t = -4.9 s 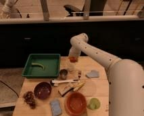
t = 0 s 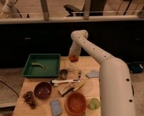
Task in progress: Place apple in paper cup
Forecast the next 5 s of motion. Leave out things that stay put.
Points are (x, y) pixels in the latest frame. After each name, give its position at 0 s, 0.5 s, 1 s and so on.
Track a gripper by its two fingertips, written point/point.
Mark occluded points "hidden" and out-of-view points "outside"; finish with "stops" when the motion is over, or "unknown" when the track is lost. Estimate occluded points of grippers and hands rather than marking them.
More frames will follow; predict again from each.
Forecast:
robot's right gripper: (73, 61)/(72, 61) (74, 61)/(72, 61) (73, 61)/(72, 61) (73, 61)/(72, 61) (71, 62)/(70, 62) (71, 63)/(70, 62) (71, 63)/(70, 63) (73, 62)/(71, 62) (73, 62)/(71, 62) (74, 62)/(70, 61) (77, 63)/(66, 61)

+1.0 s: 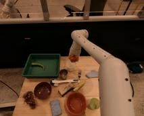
red apple: (74, 58) (74, 59) (74, 59) (74, 59) (74, 59) (73, 59) (73, 59) (73, 59) (73, 59) (72, 60) (71, 65)
robot's right gripper: (73, 61)/(72, 61) (73, 61)/(72, 61) (71, 62)/(70, 62) (71, 63)/(70, 62) (71, 63)/(70, 63) (73, 62)/(71, 62) (73, 62)/(71, 62) (74, 62)/(70, 61) (77, 63)/(66, 61) (79, 63)/(65, 60) (79, 63)/(65, 60)

